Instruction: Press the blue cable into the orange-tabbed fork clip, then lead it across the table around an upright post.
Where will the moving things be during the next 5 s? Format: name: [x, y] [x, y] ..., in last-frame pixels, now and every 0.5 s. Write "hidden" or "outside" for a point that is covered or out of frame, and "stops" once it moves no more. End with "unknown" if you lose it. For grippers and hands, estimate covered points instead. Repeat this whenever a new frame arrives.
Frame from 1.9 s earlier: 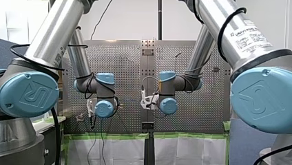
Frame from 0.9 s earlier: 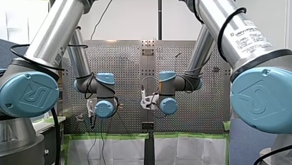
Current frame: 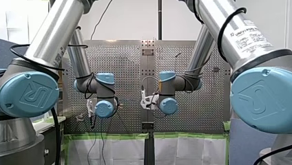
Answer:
robot's left gripper: [115, 101] [115, 101] [115, 101] [115, 101] [115, 101] [115, 101] [113, 110] [113, 110] [113, 110] [113, 107] [109, 103]
robot's right gripper: [157, 97] [157, 97] [157, 97] [157, 97] [157, 97] [157, 97] [157, 97] [150, 98] [147, 107] [148, 97] [145, 91]

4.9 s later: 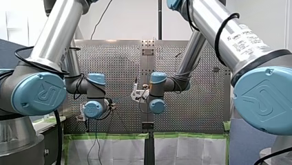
blue cable: [95, 136] [95, 136] [94, 137] [91, 138] [90, 139] [91, 139] [93, 138] [93, 138] stops
robot's left gripper: [109, 103] [107, 100] [103, 101] [93, 112] [98, 118] [103, 117] [104, 115] [104, 113] [104, 113] [104, 116] [103, 112]
robot's right gripper: [146, 89] [141, 96] [141, 107] [143, 111] [144, 110] [145, 111] [147, 114] [147, 113] [148, 116] [150, 115] [151, 111]

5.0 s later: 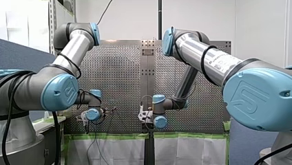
robot's left gripper: [103, 112] [101, 112] [102, 111] [101, 113] [100, 122] [103, 119] [103, 115] [105, 107] [107, 107] [108, 112] [108, 112]
robot's right gripper: [151, 111] [155, 108] stops

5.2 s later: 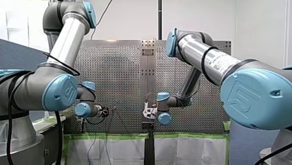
robot's left gripper: [108, 112] [109, 112] [116, 108] [124, 105] [124, 109] [123, 110] [123, 108] stops

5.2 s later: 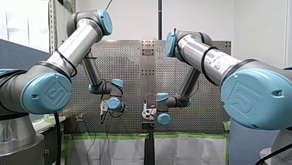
blue cable: [102, 134] [101, 134] [101, 134] [102, 134] [102, 134] [101, 134] [102, 133] [104, 131] [105, 127] [106, 123] [107, 120]
robot's left gripper: [122, 108] [120, 108] [123, 108] [124, 109] [125, 111] [124, 111] [123, 111] [129, 102] [132, 93] [133, 78] [132, 62]
robot's right gripper: [154, 109] [154, 109] [153, 109] [153, 110] [153, 110] [153, 110] [153, 110] [154, 101] [153, 87] [154, 72] [155, 58]

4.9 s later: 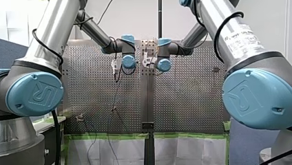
blue cable: [107, 120] [107, 119] [108, 116] [109, 115] [110, 114] [111, 114] [111, 113] [112, 112] [112, 112] stops
robot's left gripper: [132, 64] [134, 56] [136, 50] [139, 44] [144, 42] [150, 40] [156, 40] [160, 44] [164, 44] [170, 53] [171, 60]
robot's right gripper: [155, 61] [158, 50] [162, 46] [167, 40] [173, 39] [180, 38] [184, 40] [190, 40] [197, 40] [200, 44] [203, 51]

